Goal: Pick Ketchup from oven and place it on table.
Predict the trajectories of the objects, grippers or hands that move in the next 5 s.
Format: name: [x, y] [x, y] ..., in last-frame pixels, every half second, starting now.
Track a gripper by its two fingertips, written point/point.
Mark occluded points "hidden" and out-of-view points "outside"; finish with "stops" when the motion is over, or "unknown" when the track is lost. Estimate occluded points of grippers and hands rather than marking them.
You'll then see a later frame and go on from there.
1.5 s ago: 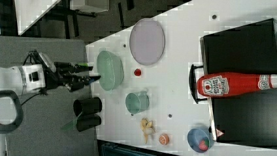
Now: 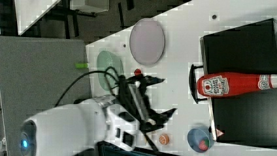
red ketchup bottle: [236, 84] [236, 84] [236, 84] [237, 84] [209, 79] [167, 70] [136, 66] [122, 70] [144, 77] [167, 83] [170, 86]
black robot gripper: [164, 80]/[177, 109] [204, 77]/[210, 107] [221, 76]/[224, 104] [219, 75]/[221, 98] [193, 70]/[197, 92] [154, 63]/[161, 85] [126, 62]/[135, 81] [114, 70]/[123, 82] [137, 76]/[145, 87] [159, 82]/[167, 92] [148, 77]/[157, 89]

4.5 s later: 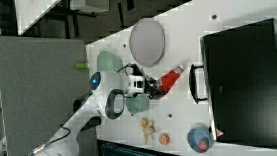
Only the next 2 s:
red ketchup bottle: [167, 83] [170, 86] [173, 88] stops
black robot gripper: [159, 82]/[167, 93] [148, 77]/[157, 89] [131, 72]/[142, 85] [92, 69]/[105, 84] [66, 67]/[81, 84]

